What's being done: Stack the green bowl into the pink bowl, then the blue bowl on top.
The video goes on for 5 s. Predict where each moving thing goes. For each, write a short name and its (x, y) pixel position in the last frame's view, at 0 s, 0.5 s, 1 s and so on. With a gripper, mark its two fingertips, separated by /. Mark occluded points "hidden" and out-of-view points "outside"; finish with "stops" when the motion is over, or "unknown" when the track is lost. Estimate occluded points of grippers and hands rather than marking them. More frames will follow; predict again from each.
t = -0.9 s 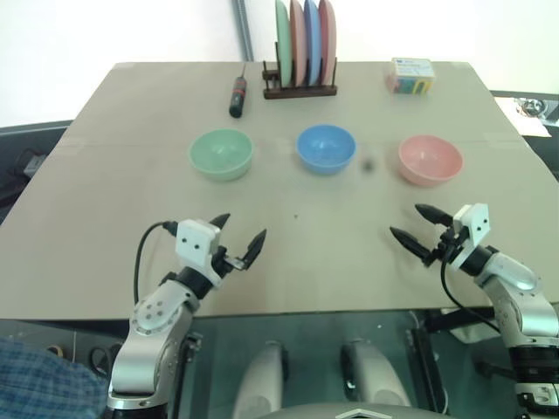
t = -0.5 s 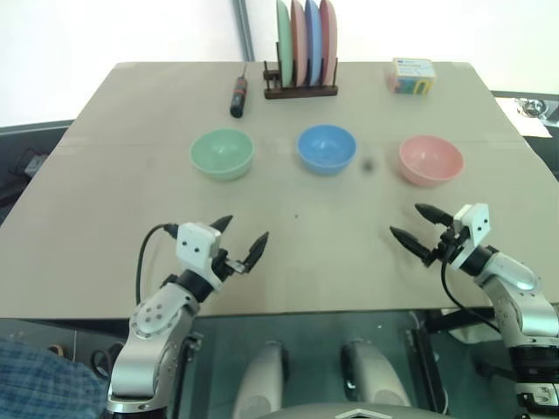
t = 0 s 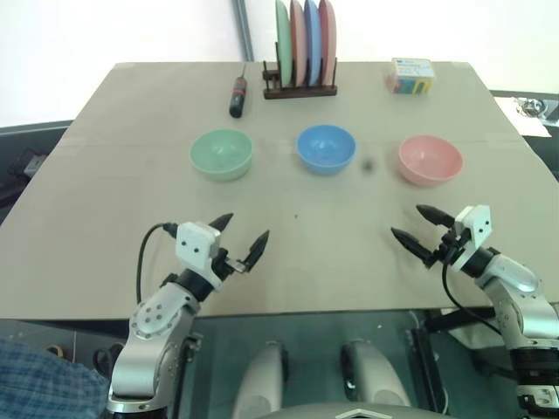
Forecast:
pink bowl: (430, 161) (430, 161) (429, 160) (425, 160) (408, 159) (336, 205) (332, 206) stops
green bowl: (222, 155) (222, 155) (222, 155) (222, 155) (222, 155) (222, 155) (222, 155) (222, 155) (220, 152) (222, 148) (289, 126)
left gripper: (233, 213)/(269, 230) (255, 216)/(288, 235) (274, 211)/(307, 234) (278, 209)/(310, 233) (276, 212)/(309, 236) (277, 209)/(309, 234) (261, 187)/(294, 210) (245, 165)/(279, 186) (226, 162)/(262, 185) (233, 158)/(252, 170) (292, 149)/(305, 160)
right gripper: (416, 206)/(390, 228) (424, 192)/(397, 218) (430, 151)/(405, 181) (419, 167)/(402, 188) (401, 176)/(388, 189) (335, 232)/(332, 244) (362, 187)/(354, 209) (390, 142)/(376, 175) (420, 143)/(404, 174) (430, 142)/(413, 174) (433, 141)/(415, 173)

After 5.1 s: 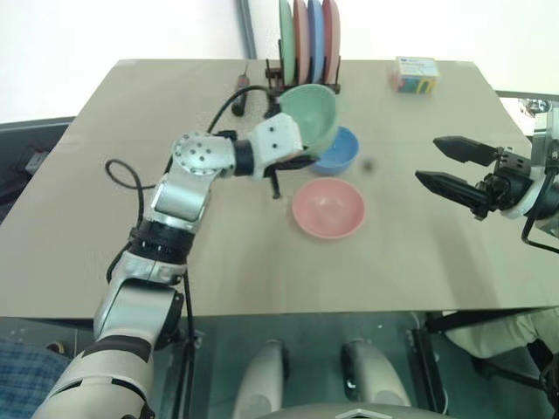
green bowl: (306, 121) (334, 209) (327, 209) (325, 209) stops
blue bowl: (326, 149) (326, 149) (326, 149) (326, 149) (326, 148) (327, 145) (332, 152) (328, 181) (326, 198) stops
left gripper: (307, 147)/(319, 158) (333, 214)/(328, 240) (276, 192)/(285, 224) (202, 173)/(235, 199) (155, 169)/(202, 191) (144, 173)/(193, 193) (162, 166)/(205, 192) (189, 157)/(224, 190) (210, 156)/(237, 194) (196, 205)/(224, 233) (180, 220)/(210, 245)
right gripper: (433, 141)/(415, 173) (434, 147)/(418, 179) (401, 147)/(392, 182) (360, 147)/(360, 185) (336, 150)/(341, 182) (332, 157)/(333, 172) (338, 169)/(342, 182) (345, 192)/(353, 209) (350, 200)/(361, 222) (424, 193)/(424, 215) (466, 208)/(461, 225)

